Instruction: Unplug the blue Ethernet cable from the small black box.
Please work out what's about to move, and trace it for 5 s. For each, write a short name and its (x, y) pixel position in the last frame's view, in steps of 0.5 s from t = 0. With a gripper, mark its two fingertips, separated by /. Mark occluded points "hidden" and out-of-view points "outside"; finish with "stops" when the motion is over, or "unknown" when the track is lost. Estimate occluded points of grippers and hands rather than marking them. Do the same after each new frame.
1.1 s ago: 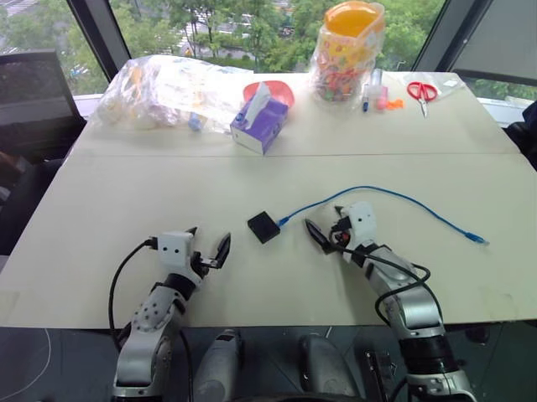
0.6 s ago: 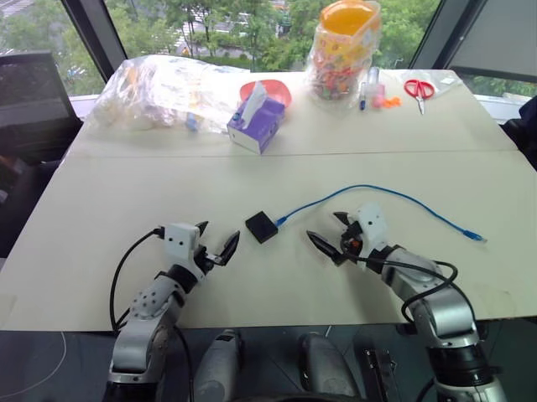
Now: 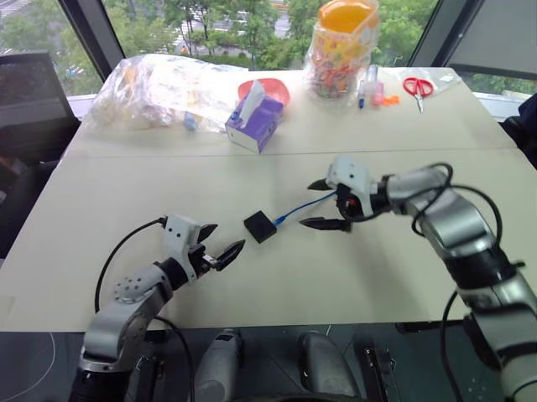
small black box: (260, 227) (259, 226) (254, 226) (246, 214) (236, 188) (234, 167) (235, 166) (235, 174) (234, 184) stops
blue Ethernet cable: (380, 188) (379, 187) (373, 185) (366, 185) (355, 185) (352, 184) (351, 184) (351, 187) (352, 190) (357, 192) (359, 199)
left gripper: (218, 224)/(245, 240) (201, 206)/(230, 224) (192, 208)/(221, 225) (185, 199)/(215, 214) (196, 183)/(225, 196) (223, 168)/(247, 181) (234, 165)/(246, 174) (237, 171)/(241, 178) (237, 181)/(239, 189) stops
right gripper: (299, 222)/(307, 188) (289, 226)/(278, 193) (281, 221)/(274, 205) (272, 208)/(271, 203) (265, 186)/(264, 182) (265, 168)/(264, 162) (265, 166)/(263, 160) (263, 186)/(262, 169) (260, 217)/(259, 182) (249, 207)/(254, 182) (253, 196)/(256, 186)

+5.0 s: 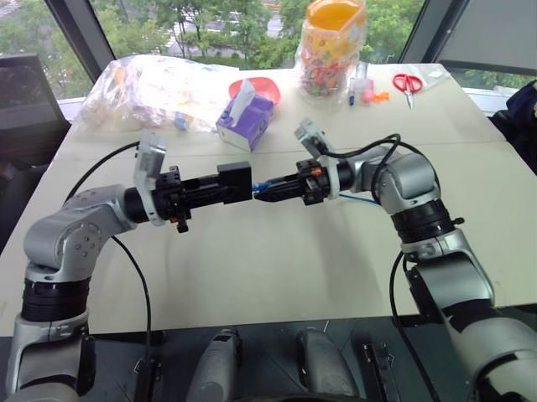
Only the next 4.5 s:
small black box: (235, 183) (236, 183) (234, 182) (233, 181) (234, 182) (234, 184) (227, 192) (239, 192) (252, 187) (251, 196)
blue Ethernet cable: (359, 199) (362, 199) (362, 201) (360, 200) (360, 201) (360, 201) (373, 197) (396, 184) stops
left gripper: (237, 180)/(240, 188) (238, 180)/(241, 188) (237, 179)/(239, 188) (236, 178)/(238, 187) (236, 180)/(238, 188) (236, 182)/(238, 190) (228, 189)/(231, 198) (239, 188)/(244, 197) (250, 186)/(256, 194) (241, 193)/(257, 209)
right gripper: (253, 196)/(256, 186) (258, 194)/(260, 186) (256, 193)/(258, 185) (251, 199)/(253, 179) (251, 197)/(253, 181) (252, 195)/(254, 185) (270, 185)/(271, 181) (287, 171)/(295, 161) (298, 175)/(319, 155) (309, 185)/(331, 168)

